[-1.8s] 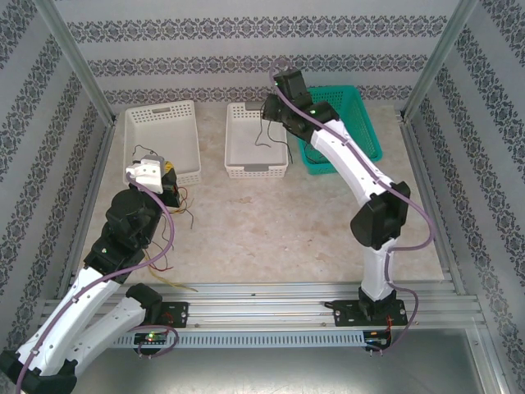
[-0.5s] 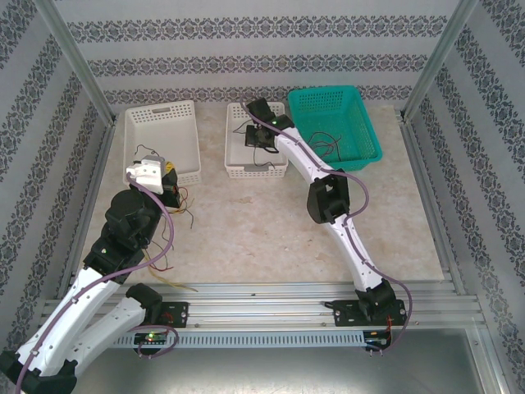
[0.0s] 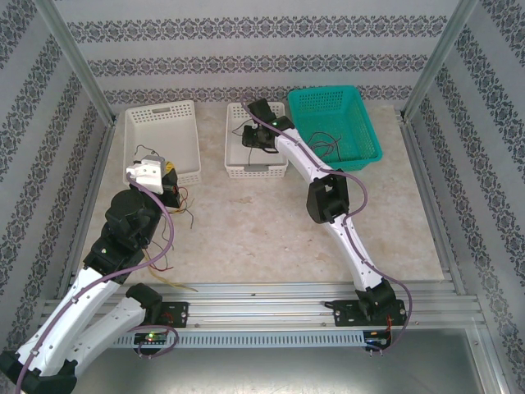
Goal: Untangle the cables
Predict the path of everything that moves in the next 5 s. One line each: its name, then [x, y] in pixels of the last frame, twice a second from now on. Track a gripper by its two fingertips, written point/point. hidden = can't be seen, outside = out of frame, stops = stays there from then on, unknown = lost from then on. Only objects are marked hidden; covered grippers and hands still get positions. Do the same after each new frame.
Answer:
robot's right gripper: [248, 140]/[254, 141] [244, 121]/[261, 121] [246, 110]/[265, 109] [249, 143]/[265, 143] [234, 173]/[249, 170] [236, 190]/[249, 188] [242, 193]/[242, 193] [241, 158]/[241, 158] [253, 147]/[253, 147] [250, 153]/[258, 154] [248, 140]/[263, 139]

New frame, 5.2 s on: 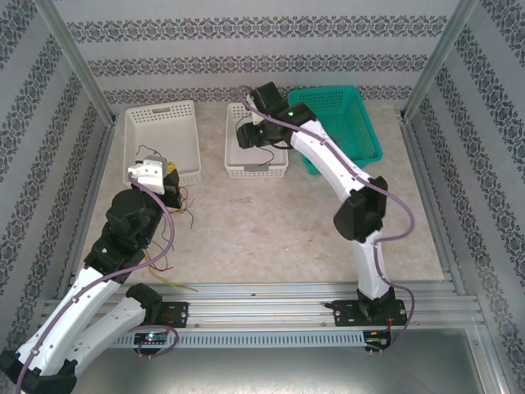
long black cable: [166, 204] [204, 200] [243, 196] [258, 194] [266, 193] [275, 193] [273, 192] [269, 191] [268, 191] [267, 191] [261, 186]
red cable: [167, 227] [199, 228] [232, 230] [246, 230] [255, 230] [263, 229] [262, 228] [258, 225] [256, 224] [254, 223] [265, 219]
yellow cable: [164, 241] [198, 244] [233, 247] [246, 246] [254, 244] [262, 242] [262, 241] [258, 239] [257, 239] [256, 239] [269, 236]
yellow cable: [167, 232] [199, 234] [231, 236] [245, 235] [253, 232] [262, 231] [261, 229] [256, 227] [254, 227] [253, 227] [265, 227]
robot's left gripper: [172, 165]/[172, 165] [217, 156]/[217, 156] [282, 145]/[282, 145] [285, 137]/[285, 137] [283, 121]/[283, 121] [289, 120]/[289, 120] [291, 116]/[291, 116] [288, 116]/[288, 116] [286, 117]/[286, 117] [283, 120]/[283, 120] [236, 114]/[236, 115]
robot's right gripper: [243, 141]/[259, 138] [249, 202]/[262, 196] [245, 225]/[255, 219] [244, 230]/[255, 225] [253, 234]/[265, 228] [266, 242]/[279, 233] [269, 254]/[283, 250] [264, 243]/[276, 240] [260, 249]/[273, 247] [251, 244]/[261, 243] [282, 232]/[282, 232]

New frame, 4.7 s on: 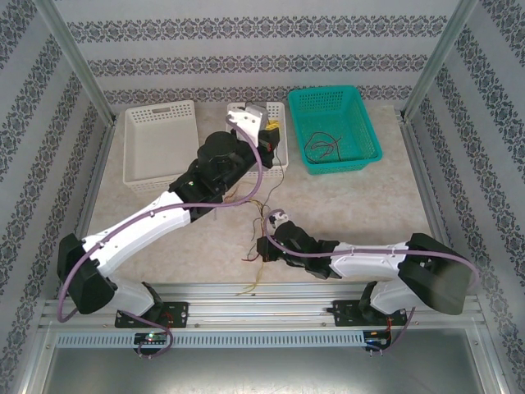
long black cable: [267, 190] [258, 183] [249, 175] [240, 167] [232, 165] [226, 176] [219, 189] [244, 209] [254, 227] [254, 233] [247, 232]
red cable: [253, 222] [273, 216] [293, 210] [313, 204] [323, 206] [309, 214] [289, 224] [281, 226] [281, 226] [281, 219] [275, 209]
yellow cable: [255, 239] [278, 235] [302, 231] [325, 227] [332, 227] [329, 228] [322, 230] [313, 229] [313, 229] [308, 224] [297, 219]
yellow cable: [252, 227] [274, 226] [296, 225] [317, 223] [326, 224] [318, 226] [307, 229] [299, 229] [299, 229] [296, 224] [287, 218]
robot's left gripper: [276, 123]/[276, 123] [207, 117]/[207, 117] [179, 124]/[179, 124] [146, 120]/[146, 120] [121, 115]/[121, 115] [104, 109]/[104, 109] [99, 114]/[99, 114] [196, 143]/[197, 144] [234, 194]/[240, 196] [246, 212]/[261, 218] [261, 225]/[278, 235]
robot's right gripper: [258, 242]/[259, 242] [303, 226]/[303, 226] [336, 223]/[336, 223] [349, 225]/[349, 225] [361, 226]/[361, 226] [363, 227]/[363, 227] [342, 220]/[353, 226] [315, 221]/[330, 225] [317, 220]/[332, 223] [317, 220]/[317, 220] [306, 208]/[306, 208]

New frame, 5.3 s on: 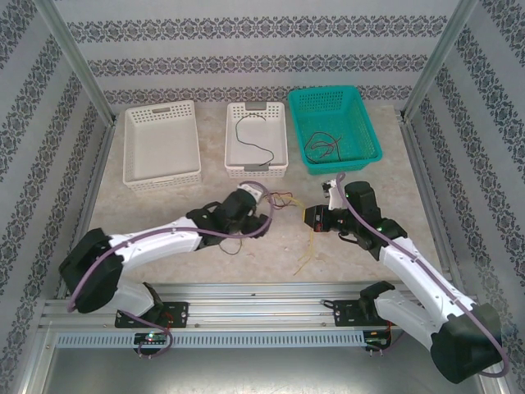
long black cable: [240, 230] [237, 234] stops
red cable: [267, 209] [263, 213] [260, 217] [258, 219] stops
yellow cable: [292, 221] [290, 222] [288, 223] [284, 219] [281, 210] [278, 208] [276, 211] [273, 214] [271, 216] stops
yellow cable: [280, 219] [278, 221] [275, 224] [272, 221] [269, 213] [269, 210] [266, 213] [264, 216] [261, 219] stops
robot's left gripper: [245, 208]/[266, 219] [237, 200]/[258, 205] [252, 208]/[263, 211] [251, 212]/[251, 212] [236, 194]/[248, 195] [229, 194]/[241, 196] [227, 191]/[238, 192] [231, 191]/[240, 190] [235, 191]/[243, 191] [241, 191]/[245, 191] [244, 195]/[247, 196]
robot's right gripper: [302, 215]/[302, 215] [297, 221]/[297, 221] [297, 218]/[297, 218] [302, 213]/[302, 213] [305, 204]/[305, 204] [303, 201]/[303, 201] [300, 206]/[300, 206] [297, 208]/[297, 208] [293, 211]/[293, 211] stops

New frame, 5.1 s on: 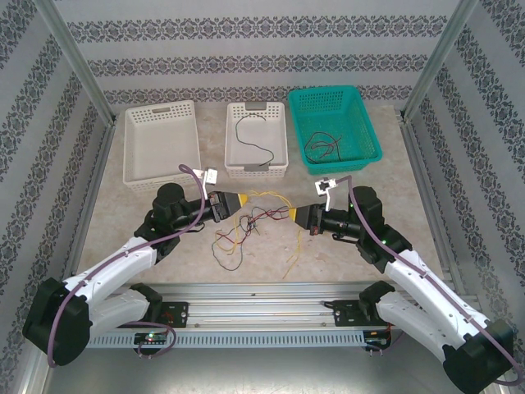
yellow cable: [269, 217] [267, 216] [256, 204] [254, 196] [255, 190] [256, 184] [257, 179] [258, 180] [260, 183] [257, 182] [239, 174]
yellow cable: [259, 221] [258, 220] [253, 213] [253, 208] [256, 204] [258, 199] [260, 196] [263, 195] [264, 197] [263, 196] [290, 192]
robot's left gripper: [244, 196]/[246, 197] [241, 195]/[241, 195] [237, 192]/[237, 192] [234, 186]/[234, 185] [232, 179]/[232, 179] [235, 178]/[235, 178] [235, 175]/[235, 175] [239, 175]/[239, 175] [242, 176]/[242, 176] [242, 176]/[242, 176] [235, 174]/[235, 174]
robot's right gripper: [289, 212]/[289, 212] [290, 210]/[291, 209] [283, 208]/[291, 207] [274, 206]/[282, 204] [251, 220]/[259, 216] [234, 219]/[244, 213] [247, 214]/[258, 206] [237, 223]/[249, 215] [232, 220]/[243, 212] [238, 211]/[238, 211] [247, 211]/[247, 211]

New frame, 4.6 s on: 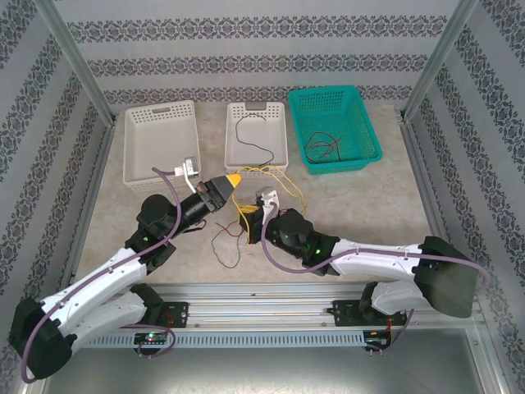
yellow cable: [257, 181] [235, 172] [213, 163] [180, 155] [165, 150] [161, 156] [161, 154] [159, 154] [160, 152] [161, 148] [161, 146]
yellow cable: [263, 195] [297, 192] [330, 188] [334, 189] [322, 184] [285, 184] [255, 193] [244, 198] [238, 199] [235, 199] [217, 180]
robot's left gripper: [239, 176]/[239, 176] [231, 172]/[231, 172] [195, 154]/[195, 154] [161, 143]/[161, 143] [146, 130]/[147, 130] [148, 134]/[148, 134] [153, 135]/[153, 135] [150, 129]/[151, 128] [147, 138]/[161, 129] [138, 123]/[158, 109] [135, 132]/[155, 115]
robot's right gripper: [239, 210]/[239, 210] [255, 212]/[255, 212] [299, 213]/[299, 213] [316, 217]/[316, 217] [304, 214]/[304, 214] [275, 215]/[275, 215] [254, 230]/[254, 230] [249, 237]/[249, 237] [243, 236]/[243, 236] [240, 234]/[240, 234] [237, 229]/[237, 229]

